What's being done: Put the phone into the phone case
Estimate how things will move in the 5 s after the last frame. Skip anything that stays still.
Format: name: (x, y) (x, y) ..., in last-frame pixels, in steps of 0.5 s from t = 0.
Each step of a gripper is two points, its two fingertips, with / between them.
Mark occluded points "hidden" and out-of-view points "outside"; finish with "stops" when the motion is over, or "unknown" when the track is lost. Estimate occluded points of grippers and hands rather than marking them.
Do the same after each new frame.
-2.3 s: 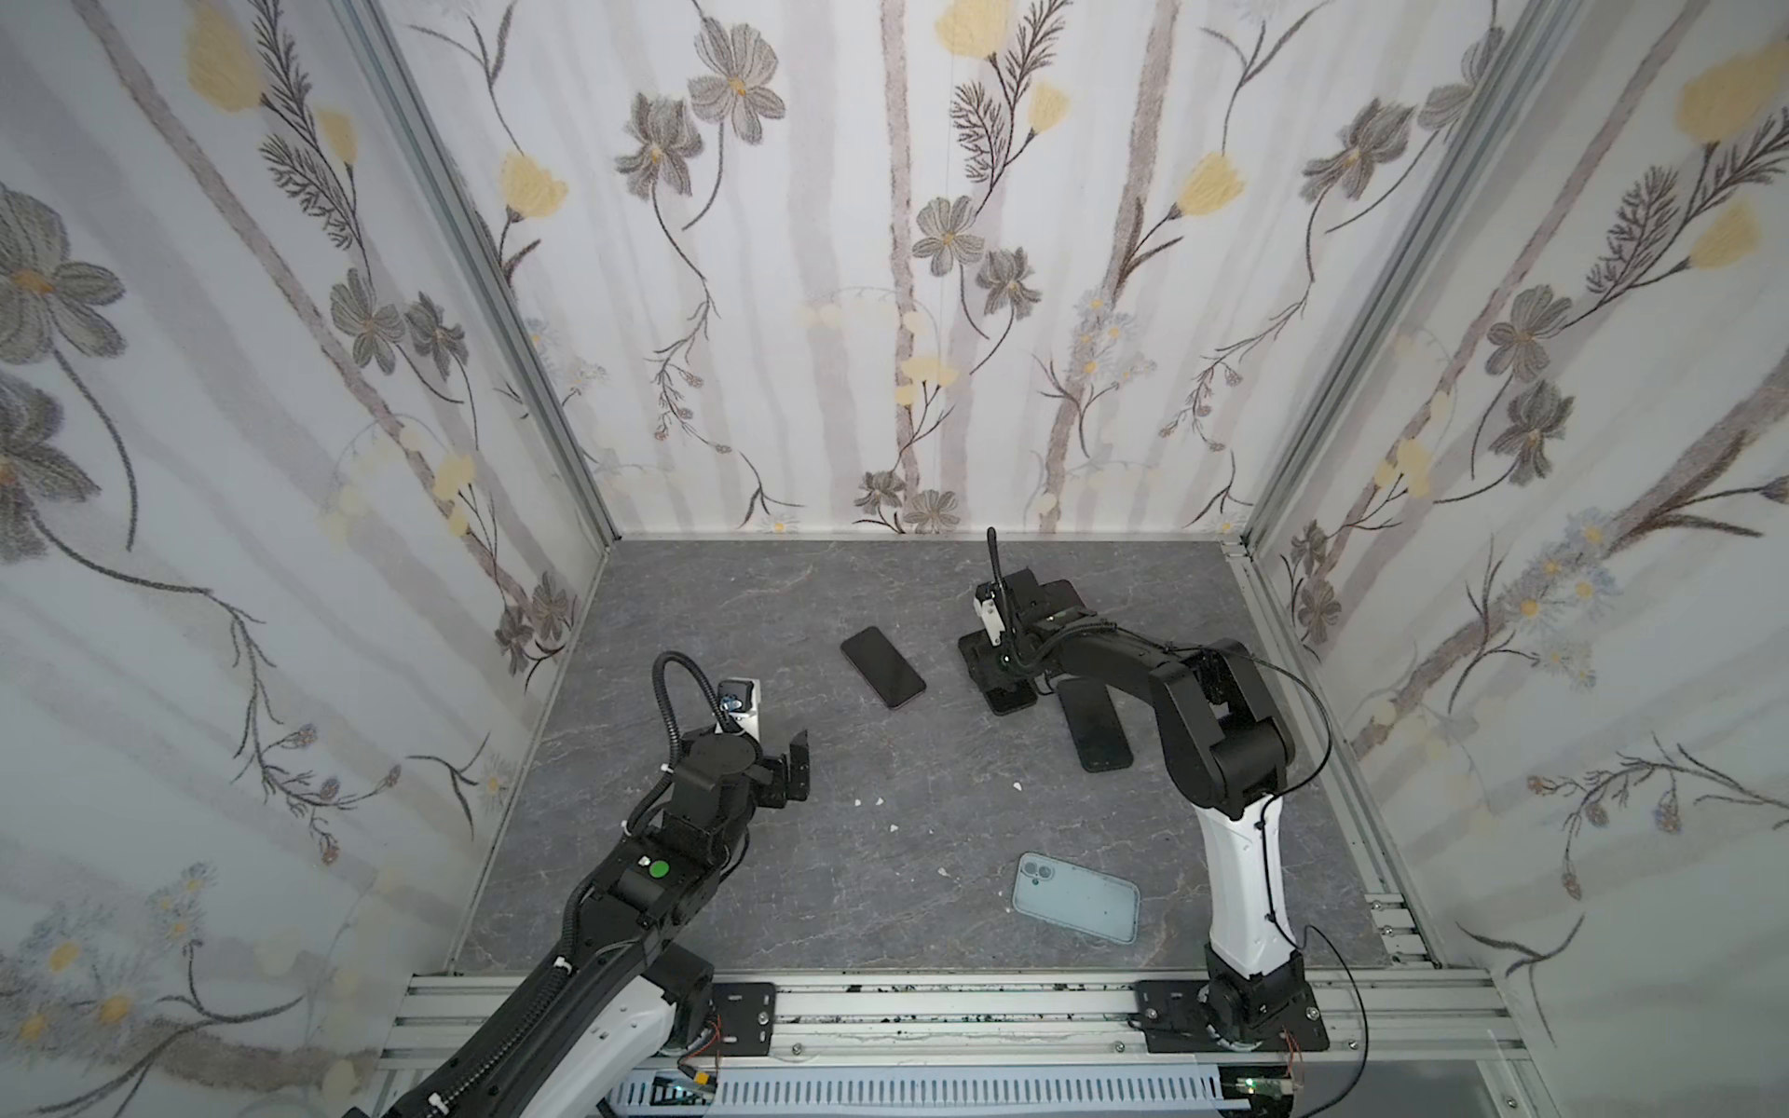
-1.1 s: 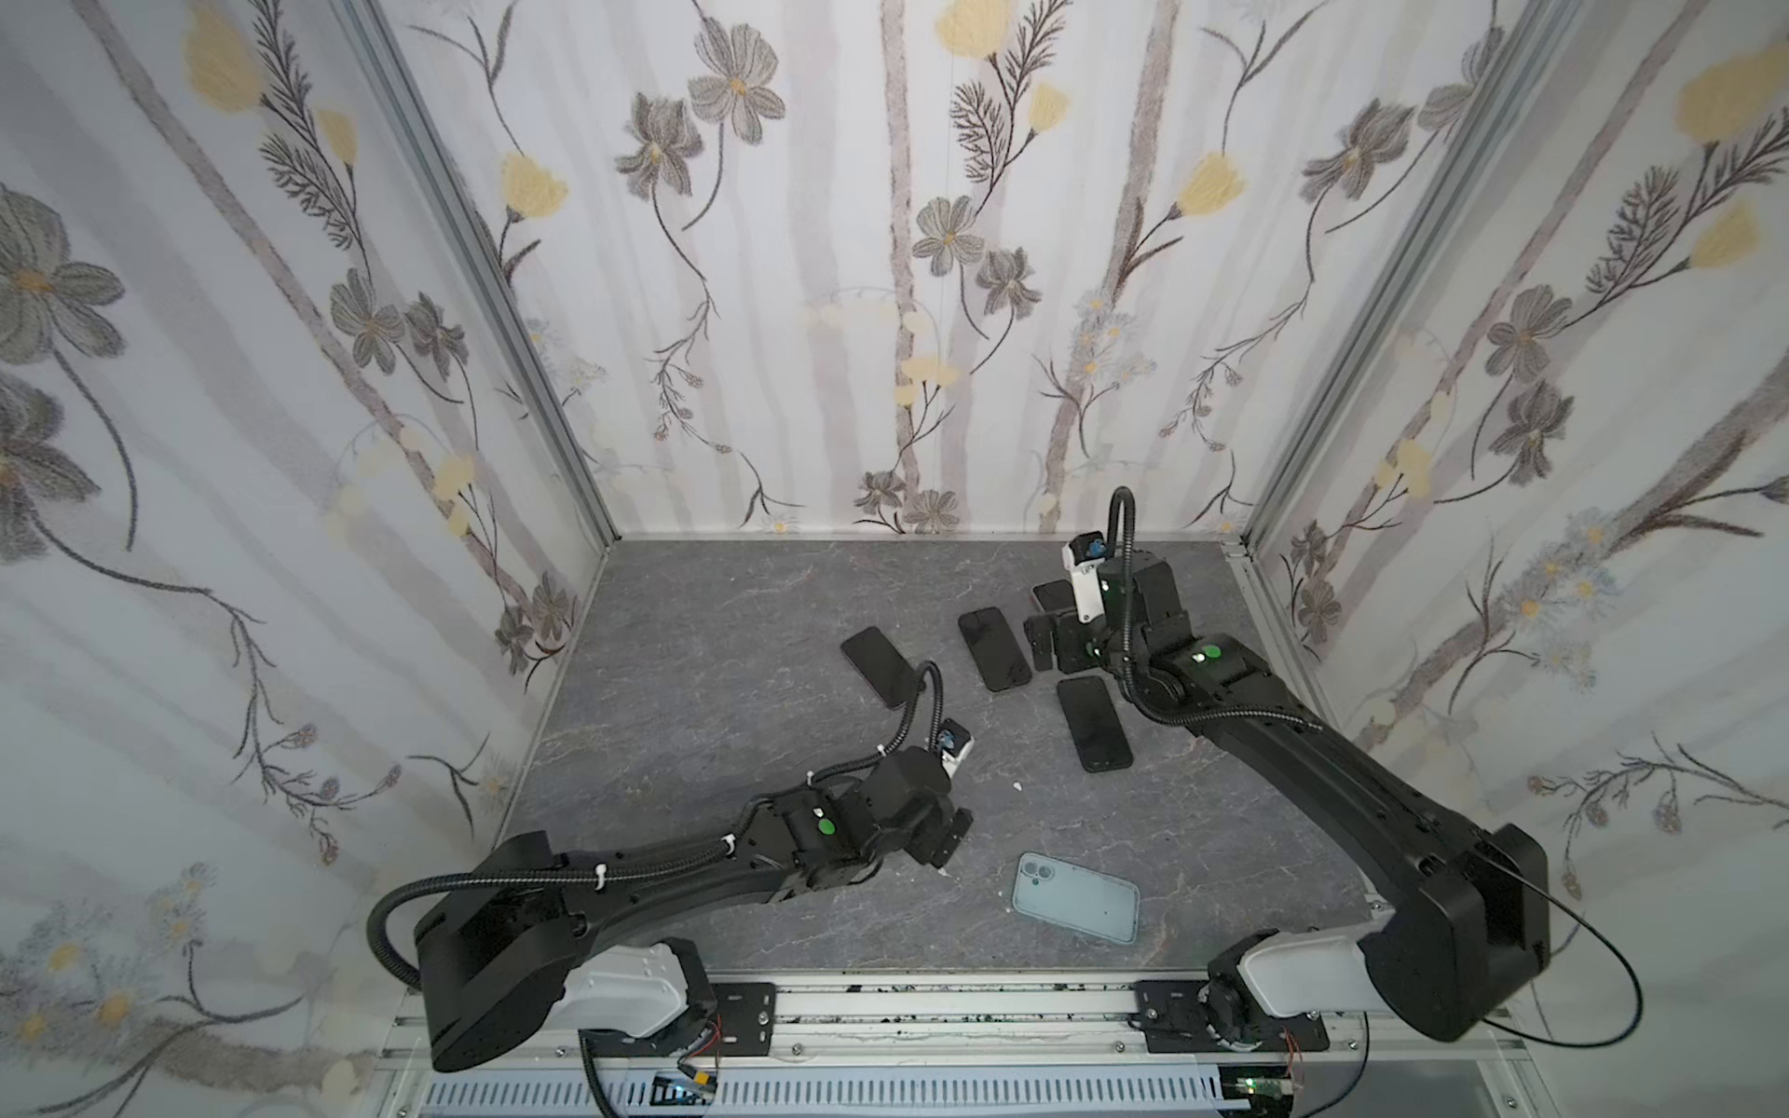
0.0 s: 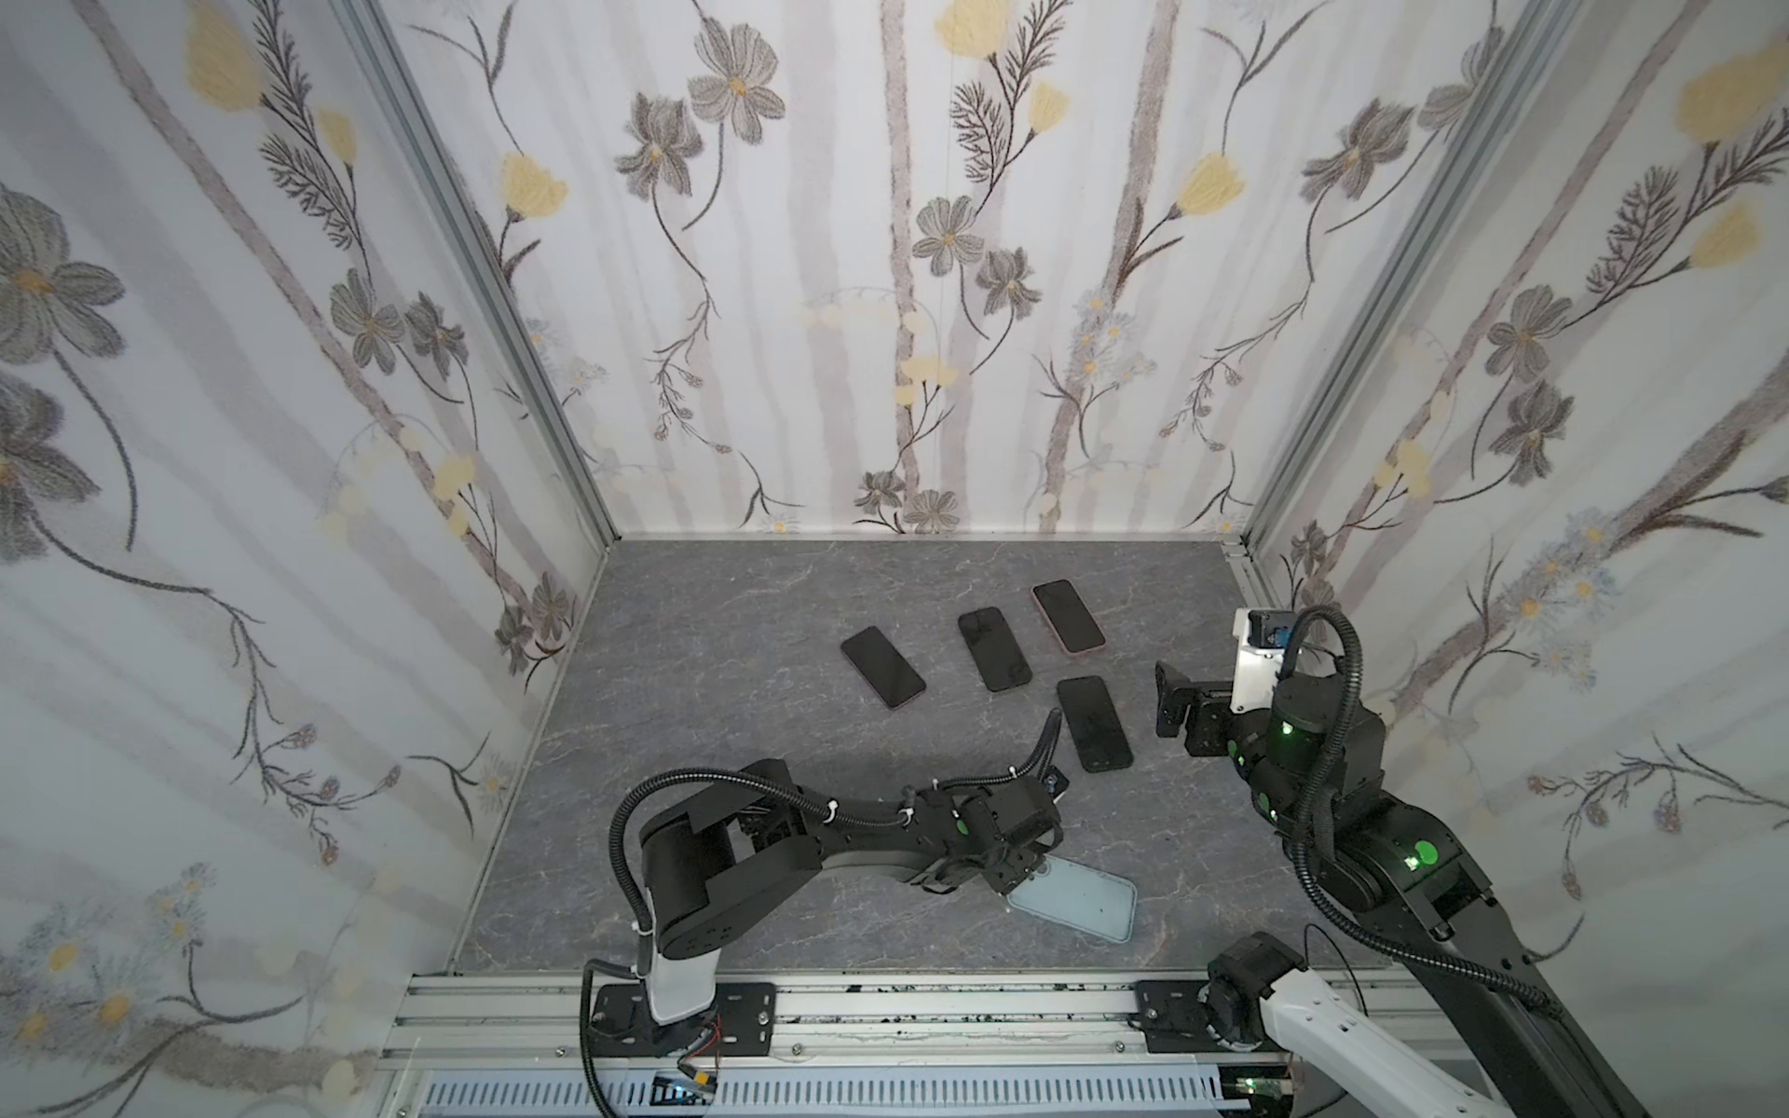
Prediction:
light blue phone case: (1071, 894) (1012, 850) (950, 819) stops
left gripper: (1020, 883)/(1037, 858) (967, 850)/(981, 825) (908, 830)/(914, 802) (886, 783)/(841, 757) (828, 715)/(753, 711) (812, 700)/(732, 700) (808, 697)/(729, 697) (803, 694)/(725, 694) (808, 681)/(731, 680) (824, 668)/(757, 662) (850, 667)/(804, 653)
right gripper: (1166, 732)/(1157, 665) (1143, 724)/(1135, 662) (1113, 704)/(1104, 648) (1024, 685)/(1011, 636) (916, 657)/(893, 616) (887, 661)/(879, 627) (878, 672)/(890, 646) (876, 683)/(901, 661) (893, 686)/(919, 664) stops

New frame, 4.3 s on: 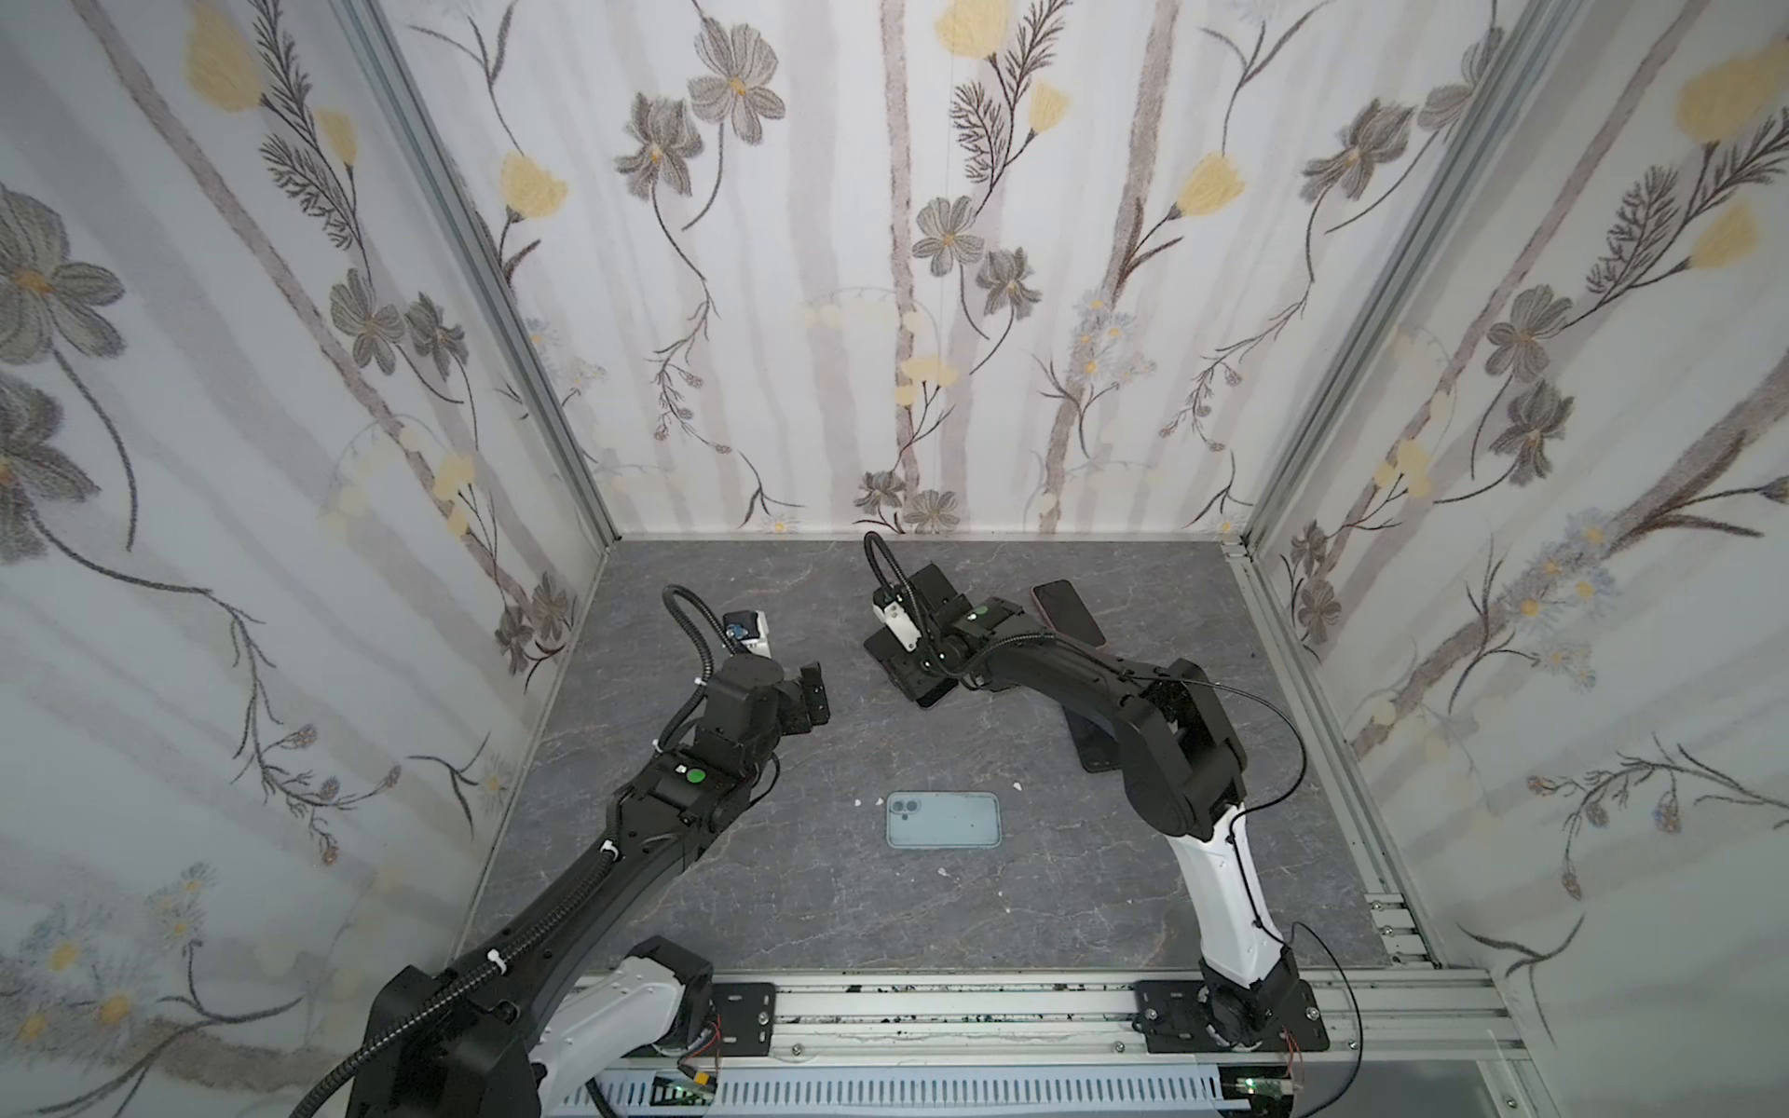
black smartphone: (908, 665) (909, 660) (910, 655) (909, 652) (900, 650) (889, 632) (868, 610) (833, 593) (805, 590) (791, 604) (842, 613)
left gripper: (813, 668)/(738, 665) (839, 667)/(785, 656) (865, 666)/(832, 647) (884, 668)/(867, 641) (874, 669)/(860, 645) (866, 652)/(852, 635) (843, 627)/(831, 613) (810, 611)/(799, 602) (782, 610)/(771, 604) (766, 626)/(755, 620) (766, 631)/(752, 625)
right gripper: (900, 679)/(925, 657) (904, 683)/(925, 656) (908, 687)/(925, 655) (908, 690)/(923, 654) (897, 690)/(916, 652) (882, 680)/(916, 637) (902, 619)/(913, 595) (884, 595)/(888, 581) (850, 599)/(859, 587) (822, 615)/(833, 601) (868, 626)/(877, 615)

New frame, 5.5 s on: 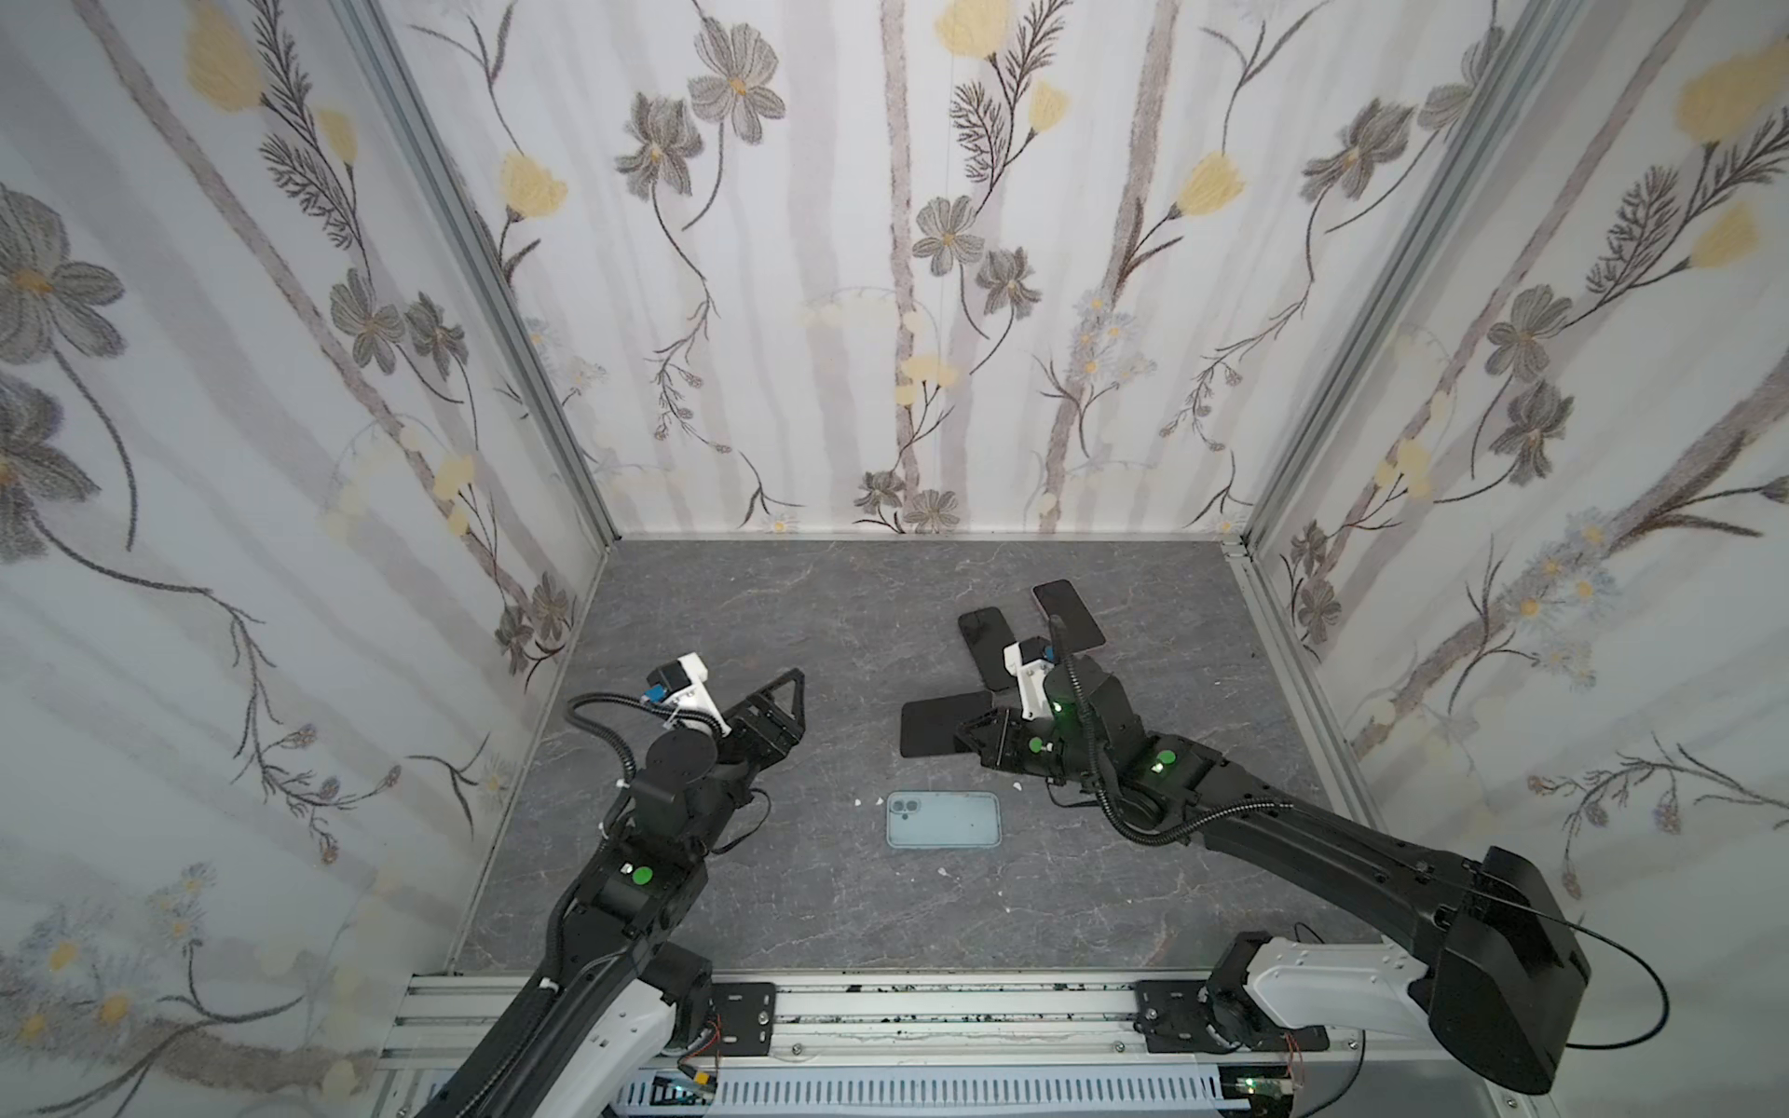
black smartphone: (956, 724) (947, 779) (942, 810) (941, 816) stops
left gripper: (802, 679)/(794, 671) (857, 754)/(847, 744) (889, 805)/(880, 792) (889, 820)/(885, 802) (882, 820)/(879, 802) stops
right gripper: (956, 738)/(967, 724) (949, 787)/(960, 771) (950, 816)/(960, 799) (959, 819)/(966, 802) (980, 824)/(984, 809) (1000, 831)/(1003, 816) (999, 832)/(1002, 816) (998, 833)/(1001, 816) (992, 831)/(995, 815) (985, 828)/(986, 811) (973, 821)/(970, 804)

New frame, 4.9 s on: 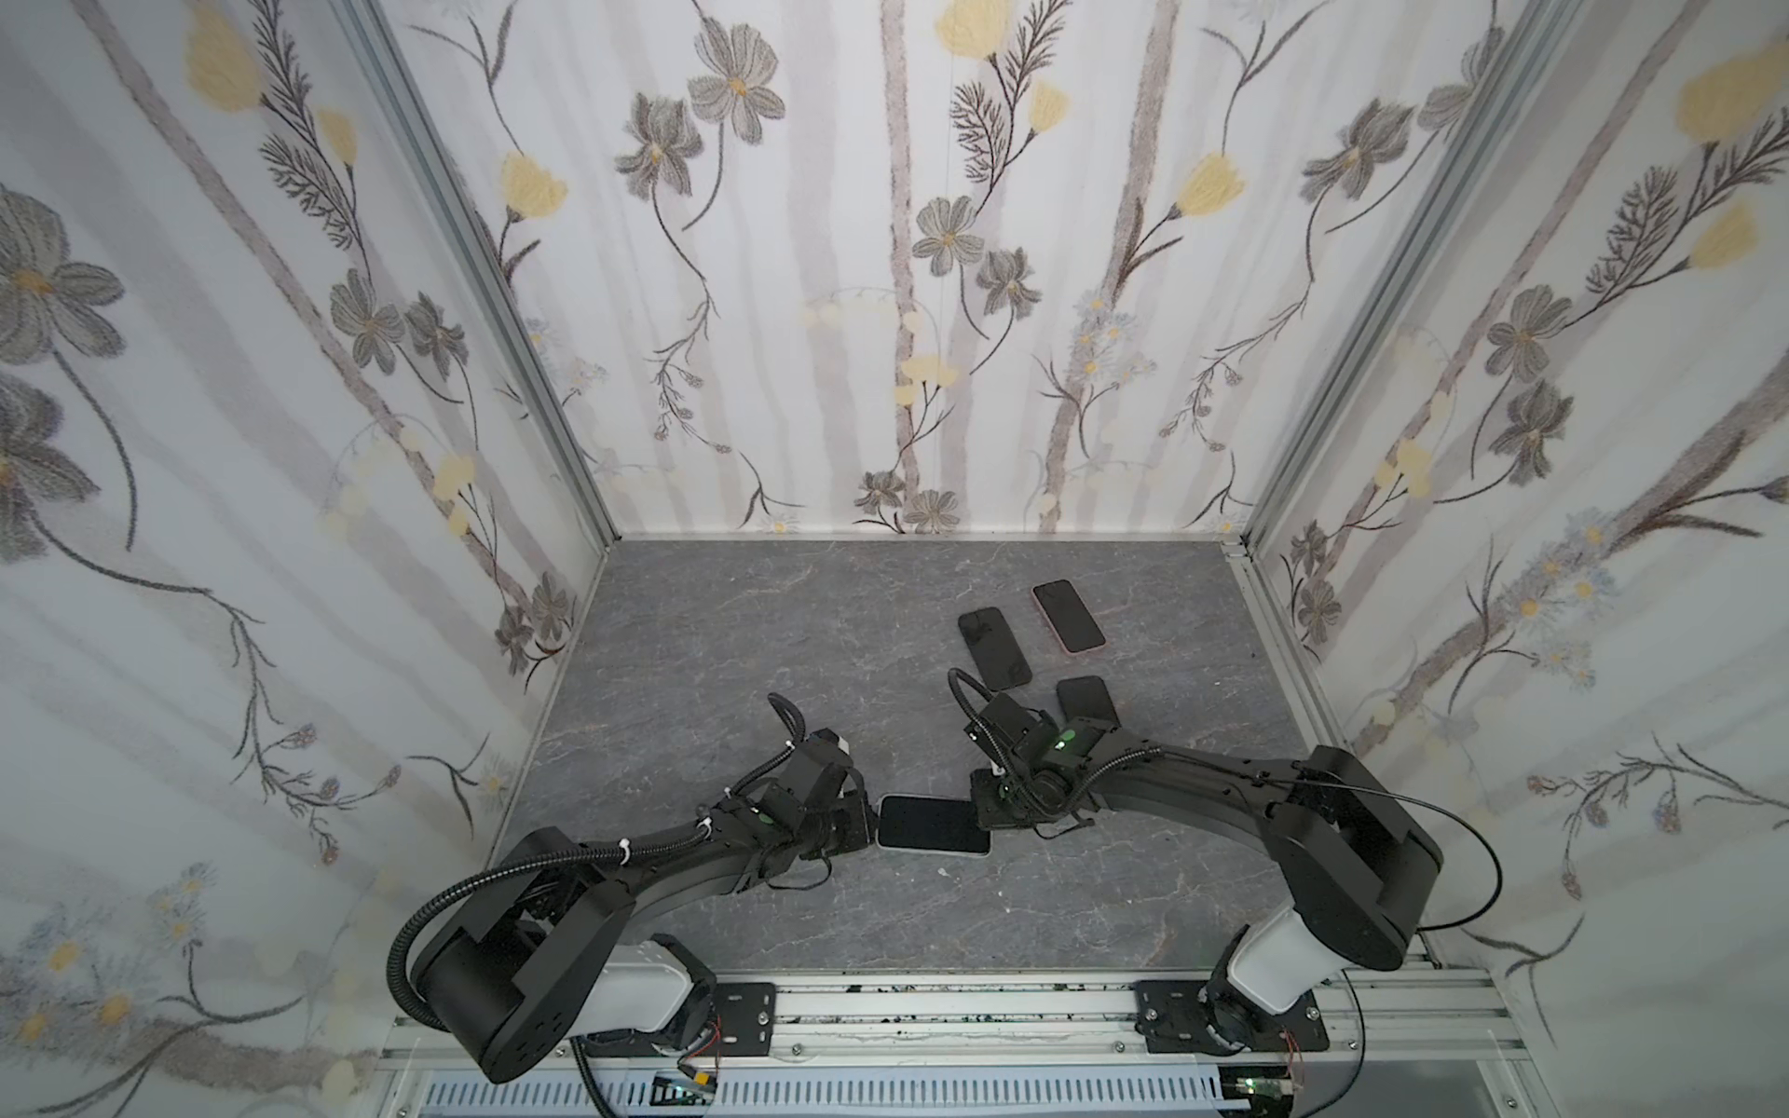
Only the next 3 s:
left gripper: (875, 830)/(872, 813) (875, 830)/(872, 813) (826, 786)/(797, 778) (764, 732)/(702, 734) (728, 694)/(647, 702) (730, 682)/(651, 688) (732, 671)/(654, 674)
right gripper: (978, 822)/(976, 805) (960, 819)/(955, 803) (1020, 788)/(1017, 762) (1101, 750)/(1099, 712) (1148, 727)/(1149, 681) stops

